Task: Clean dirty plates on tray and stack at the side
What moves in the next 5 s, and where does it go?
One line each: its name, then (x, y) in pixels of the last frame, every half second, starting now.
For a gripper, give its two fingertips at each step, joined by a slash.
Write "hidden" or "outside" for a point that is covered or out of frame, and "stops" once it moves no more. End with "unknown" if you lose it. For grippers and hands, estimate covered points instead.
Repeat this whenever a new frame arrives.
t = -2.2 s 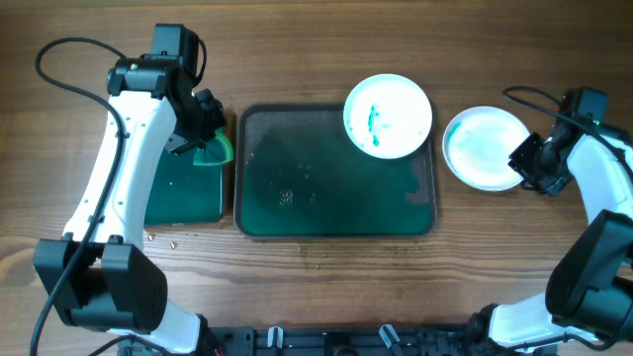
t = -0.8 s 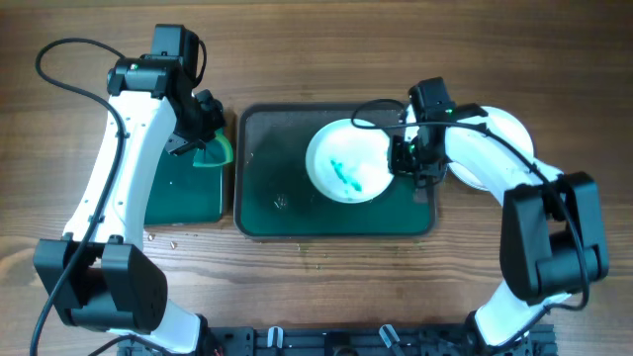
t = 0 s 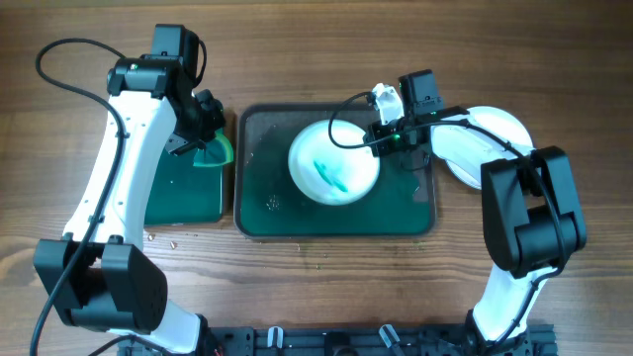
white plate: (333, 162) (323, 163) (315, 172) (315, 174) (313, 170) (313, 171) (313, 173) (313, 172) (323, 170) (352, 152) (371, 125)
green sponge: (213, 146) (258, 158) (296, 173) (331, 181) (299, 173) (307, 177) (299, 182) (289, 180) (279, 158) (268, 132) (269, 133)
robot's left gripper: (205, 137)/(205, 137) (254, 147)/(254, 147) (294, 164)/(294, 164) (334, 178)/(334, 178) (294, 165)/(294, 165) (308, 172)/(308, 172) (286, 170)/(286, 170) (317, 170)/(317, 170) (268, 144)/(268, 144) (262, 119)/(262, 119) (265, 120)/(265, 120)
robot's right gripper: (366, 139)/(366, 139) (364, 168)/(364, 168) (356, 175)/(357, 175) (355, 175)/(356, 175) (354, 174)/(354, 174) (353, 175)/(354, 175) (353, 175)/(354, 175) (353, 175)/(354, 175) (354, 174)/(354, 174) (405, 147)/(405, 147) (422, 127)/(423, 127)

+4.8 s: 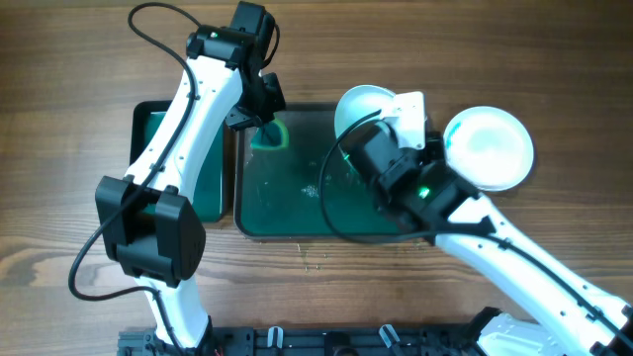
white plate: (373, 127) (369, 123) (358, 130) (339, 154) (334, 158) (332, 156) (331, 147) (331, 147) stops
green sponge: (269, 133) (269, 133) (269, 133) (269, 133) (271, 134) (280, 138) (306, 148) (307, 154) (308, 161) (318, 158) (319, 147)
robot's left gripper: (265, 120)/(265, 120) (265, 120)/(265, 120) (265, 121)/(265, 121) (265, 121)/(265, 121) (270, 122)/(270, 122) (273, 121)/(273, 121) (304, 143)/(304, 143) (345, 160)/(345, 160) (298, 155)/(298, 155) (325, 148)/(325, 148) (325, 153)/(325, 153)
robot's right gripper: (421, 132)/(421, 132) (434, 115)/(435, 115) (401, 144)/(401, 144) (366, 154)/(389, 156) (362, 131)/(373, 127) (372, 156)/(373, 156) (372, 161)/(372, 162) stops

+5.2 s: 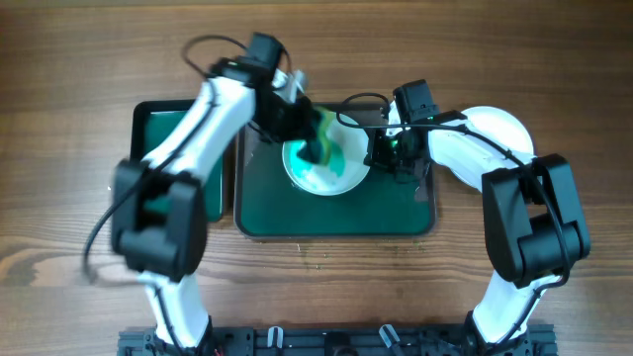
white plate: (326, 153) (356, 141) (383, 122) (411, 104) (448, 111) (487, 135) (488, 145) stops
green sponge: (318, 138) (281, 129) (266, 126) (265, 129) (263, 132) (263, 133) (209, 139) (191, 152) stops
robot's left gripper: (312, 133)/(313, 133) (268, 118)/(268, 118) (262, 122)/(262, 122) (262, 123)/(262, 123) (260, 126)/(260, 126) (260, 126)/(260, 126) (204, 132)/(204, 132) (177, 145)/(183, 144) (137, 133)/(184, 122) (95, 123)/(160, 106) (95, 123)/(160, 107)
robot's right gripper: (366, 162)/(366, 163) (404, 141)/(404, 141) (430, 124)/(430, 124) (429, 123)/(430, 123) (460, 131)/(461, 131) (527, 169)/(528, 169) (510, 151)/(533, 174) (494, 146)/(522, 168) (478, 129)/(524, 148) (518, 121)/(579, 136) (479, 114)/(543, 108)

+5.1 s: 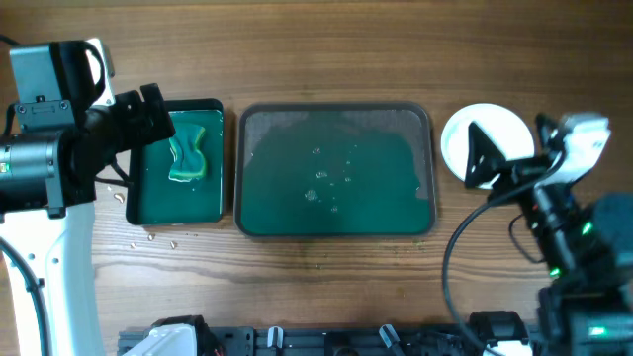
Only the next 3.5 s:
robot's left gripper: (95, 123)/(160, 107) (95, 124)/(160, 107) (95, 124)/(160, 107) (102, 135)/(168, 120) (137, 166)/(197, 162) (158, 182)/(212, 181) (167, 190)/(219, 188) (167, 190)/(219, 188)
robot's right gripper: (473, 125)/(535, 117) (441, 186)/(490, 178) stops

